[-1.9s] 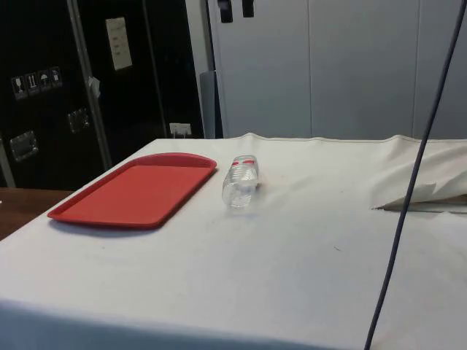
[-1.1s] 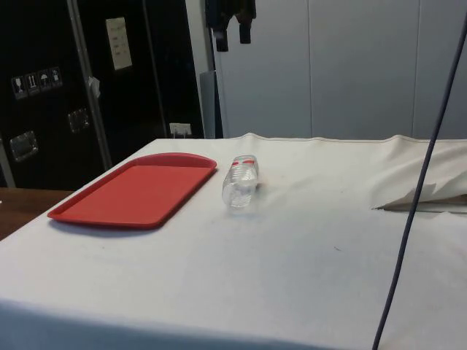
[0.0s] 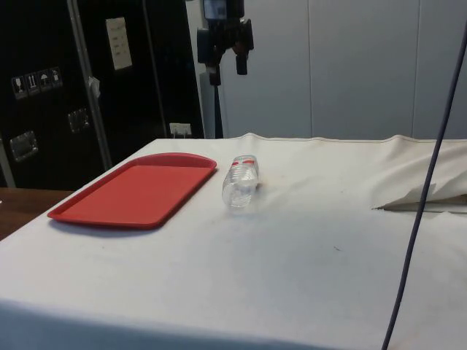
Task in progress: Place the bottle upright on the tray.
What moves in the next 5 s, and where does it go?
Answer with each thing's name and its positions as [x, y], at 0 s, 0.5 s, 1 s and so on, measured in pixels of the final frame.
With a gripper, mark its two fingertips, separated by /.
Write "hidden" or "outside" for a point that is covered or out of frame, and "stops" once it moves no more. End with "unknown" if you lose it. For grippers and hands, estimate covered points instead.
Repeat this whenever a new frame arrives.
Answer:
black two-finger gripper: [215, 85]/[242, 74] [214, 99]/[243, 88] [215, 111]/[244, 99] [217, 112]/[247, 101] [219, 117]/[251, 106] [220, 125]/[255, 115] [222, 132]/[259, 122] [225, 136]/[263, 127] [225, 141]/[266, 131] [224, 141]/[266, 132] [223, 145]/[265, 136]

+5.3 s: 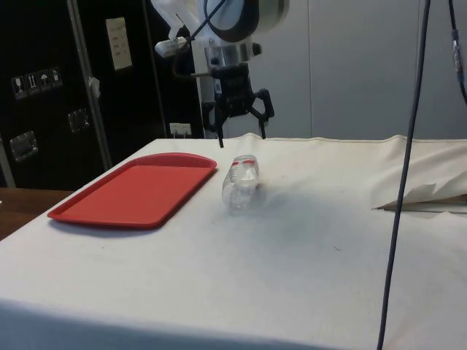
black two-finger gripper: [222, 147]/[264, 139] [223, 154]/[266, 145] [224, 160]/[266, 153] [222, 162]/[264, 156] [220, 163]/[262, 158] [221, 162]/[262, 159] [221, 162]/[262, 159] [221, 164]/[261, 162] [222, 169]/[262, 167] [222, 174]/[262, 173] [225, 178]/[260, 177]

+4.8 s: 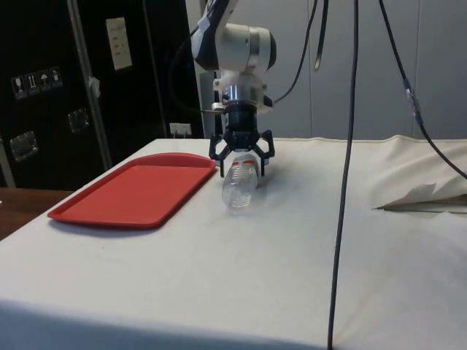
clear plastic bottle: [241, 180] [239, 179] [238, 175] [234, 157] [228, 139] [223, 124] [217, 109] [212, 97] [206, 92] [201, 89] [193, 89]
black two-finger gripper: [223, 176]/[263, 176] [227, 180]/[257, 179] [231, 179]/[251, 179] [227, 160]/[247, 160] [223, 141]/[243, 141] [218, 125]/[238, 125] [213, 109]/[234, 108] [209, 95]/[229, 94] [204, 87]/[224, 86] [198, 82]/[218, 82] [189, 81]/[210, 80]

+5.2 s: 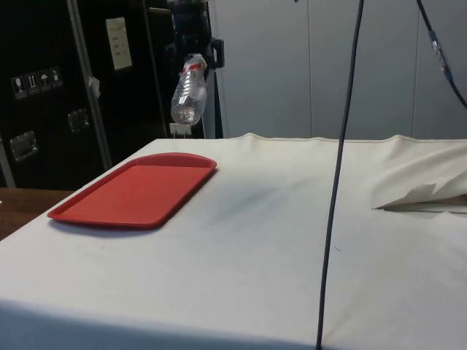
clear plastic bottle: [190, 90] [185, 95] [183, 95] [177, 97] [169, 98] [162, 98] [154, 97] [144, 99] [142, 111] [140, 123] [142, 133]
black two-finger gripper: [185, 82]/[206, 80] [179, 82]/[199, 80] [176, 82]/[197, 80] [168, 83]/[190, 80] [160, 84]/[182, 80] [152, 83]/[174, 79] [143, 83]/[165, 79] [134, 83]/[156, 79] [132, 96]/[153, 92] [130, 108]/[151, 104] [131, 118]/[152, 114]

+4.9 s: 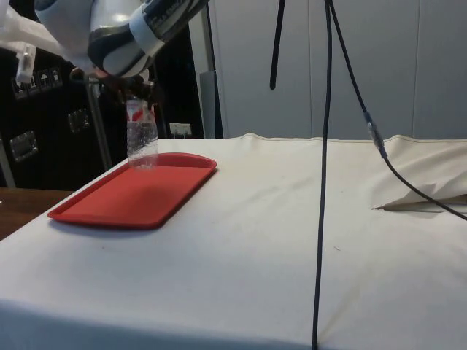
clear plastic bottle: [142, 131] [144, 140] [144, 144] stops
black two-finger gripper: [131, 116]/[152, 112] [133, 126]/[154, 122] [132, 130]/[153, 126] [132, 133]/[154, 129] [132, 134]/[155, 130] [132, 136]/[156, 131] [128, 136]/[159, 130] [121, 129]/[162, 122] [117, 113]/[158, 105] [114, 94]/[154, 86] [112, 80]/[152, 72]

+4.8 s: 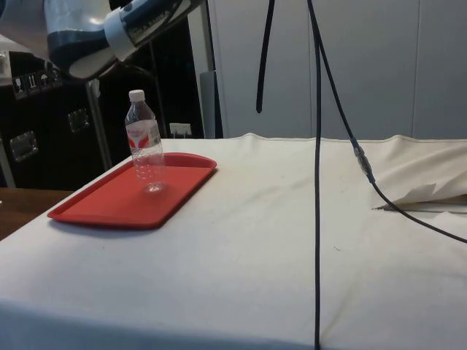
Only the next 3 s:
black two-finger gripper: [112, 85]/[153, 77] [112, 73]/[150, 65] [113, 71]/[150, 63] [117, 77]/[150, 69] [120, 82]/[150, 74] [122, 67]/[151, 62] [124, 60]/[150, 58]

